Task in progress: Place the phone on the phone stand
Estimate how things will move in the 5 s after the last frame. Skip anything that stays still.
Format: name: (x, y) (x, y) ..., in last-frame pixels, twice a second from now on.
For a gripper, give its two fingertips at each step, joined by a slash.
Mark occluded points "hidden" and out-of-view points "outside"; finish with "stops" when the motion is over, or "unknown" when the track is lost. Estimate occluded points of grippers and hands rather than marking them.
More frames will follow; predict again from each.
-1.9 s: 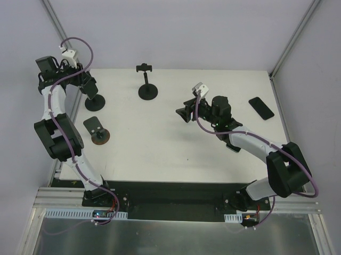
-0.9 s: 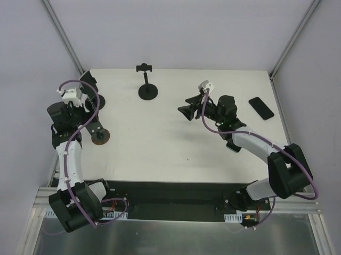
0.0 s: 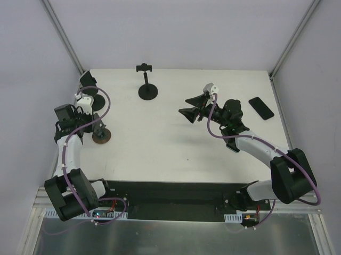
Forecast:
grey phone stand with round wooden base: (100, 129) (81, 126) (85, 121) (88, 121) stops
robot's left gripper: (93, 122)/(94, 123) (76, 118)/(76, 118) (79, 111)/(79, 111) (80, 111)/(81, 111) (79, 111)/(84, 110) (65, 109)/(75, 104) (123, 94)/(135, 94) (153, 110)/(166, 112) (159, 114)/(170, 118) (160, 116)/(171, 119) (161, 119)/(172, 121)
robot's right gripper: (179, 109)/(186, 100) (180, 109)/(187, 100) (180, 109)/(187, 100) (180, 109)/(187, 100) (180, 109)/(187, 100) (182, 108)/(189, 100) (203, 98)/(218, 99) (235, 112)/(251, 121) (231, 132)/(247, 140) (231, 136)/(245, 142) (232, 137)/(244, 142)

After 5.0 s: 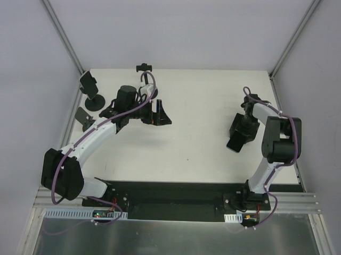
black phone with light blue edge: (239, 139) (208, 129) (185, 132) (180, 132) (160, 121) (120, 108) (95, 107) (86, 110) (83, 113) stops
robot's left gripper: (161, 119)/(172, 121) (162, 121)/(172, 122) (165, 123)/(172, 122) (175, 128)/(175, 128) (163, 120)/(163, 120) (111, 107)/(112, 107) (88, 102)/(89, 102) (81, 101)/(82, 102) (81, 112)/(82, 112) stops
robot's right gripper: (232, 137)/(244, 142) (204, 131)/(215, 129) (179, 137)/(188, 128) (174, 138)/(181, 127) (169, 122)/(182, 108) (166, 112)/(179, 103) stops

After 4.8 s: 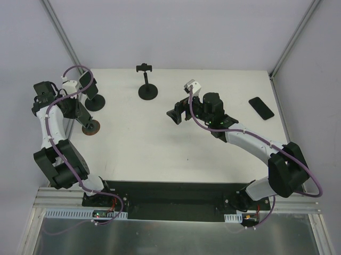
robot's left gripper: (80, 112)/(81, 112) (73, 111)/(83, 112) (69, 109)/(86, 110) (62, 103)/(81, 104) (59, 104)/(79, 105) (69, 86)/(91, 80) (107, 90)/(128, 88) (116, 89)/(134, 88) (128, 93)/(143, 93) (127, 95)/(139, 92) (128, 95)/(139, 92)
robot's right gripper: (167, 112)/(180, 102) (167, 112)/(180, 102) (167, 113)/(180, 102) (168, 113)/(180, 103) (168, 113)/(180, 102) (169, 114)/(182, 103) (185, 105)/(199, 101) (177, 91)/(189, 95) (154, 66)/(160, 73) (151, 65)/(155, 72) (147, 66)/(150, 71)

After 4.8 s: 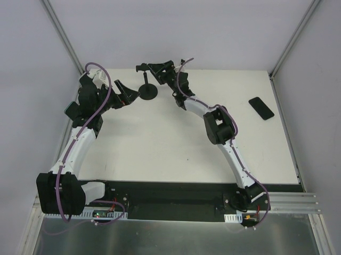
black clamp phone stand: (147, 83) (147, 83) (152, 87) (165, 104) (173, 124) stops
all-black phone: (261, 108) (261, 108) (261, 108) (261, 108) (261, 108) (261, 108) (261, 108) (261, 108) (261, 108) (257, 110) (249, 111)
robot's left gripper: (128, 95)/(139, 92) (128, 95)/(139, 92) (129, 96)/(139, 93) (130, 97)/(140, 94) (131, 97)/(141, 94) (134, 97)/(144, 95) (134, 95)/(144, 94) (136, 95)/(146, 94) (139, 94)/(148, 94) stops
robot's right gripper: (149, 65)/(152, 71) (147, 65)/(148, 68) (154, 70)/(154, 73) (167, 86)/(167, 89) (178, 111)/(178, 113) (179, 115)/(183, 123) (225, 94)/(239, 103) (256, 86)/(267, 98) (262, 86)/(270, 99) (262, 90)/(268, 104) (246, 98)/(255, 111)

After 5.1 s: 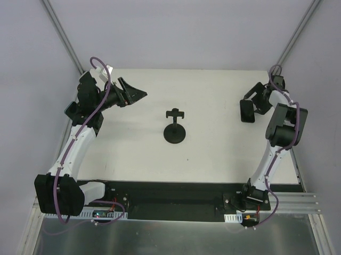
all-black phone: (247, 111) (244, 110) (243, 110) (240, 110) (230, 114) (215, 124) (206, 137) (203, 145) (201, 142) (199, 141) (202, 140)
robot's left gripper: (139, 94)/(146, 92) (139, 94)/(146, 92) (139, 94)/(146, 92) (140, 95)/(148, 94) (141, 97)/(149, 95) (149, 101)/(156, 99) (150, 102)/(157, 100) (157, 129)/(167, 134) (183, 140)/(196, 151) (191, 141)/(200, 147) (193, 140)/(202, 145)
robot's right gripper: (244, 100)/(255, 111) (237, 110)/(252, 115) (234, 113)/(250, 117) (233, 114)/(246, 117) (223, 120)/(235, 122) (208, 125)/(218, 129) (203, 145)/(213, 149) (199, 144)/(205, 152) (197, 142)/(201, 153) (196, 140)/(199, 151) (199, 137)/(201, 148)

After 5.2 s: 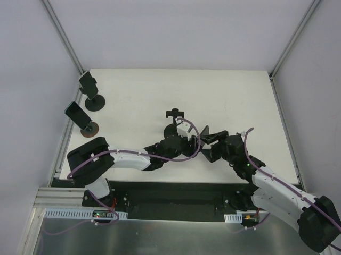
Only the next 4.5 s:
all-black phone: (202, 139) (196, 145) (185, 154) (177, 162) (177, 162) (176, 157) (175, 149) (172, 149) (153, 147) (143, 146)
robot's left gripper: (195, 141)/(202, 146) (194, 147)/(195, 148) (178, 154)/(179, 155) (169, 166)/(169, 167) (170, 164)/(170, 165) (171, 150)/(172, 157) (172, 138)/(172, 141) (173, 136)/(173, 136) (146, 132)/(147, 132) (145, 136)/(146, 136)
robot's right gripper: (199, 137)/(201, 149) (196, 138)/(201, 151) (195, 149)/(206, 143) (189, 169)/(189, 158) (181, 174)/(181, 174) (175, 163)/(175, 163) (172, 154)/(172, 154) (170, 156)/(172, 150) (185, 137)/(200, 132) (181, 121)/(187, 120)

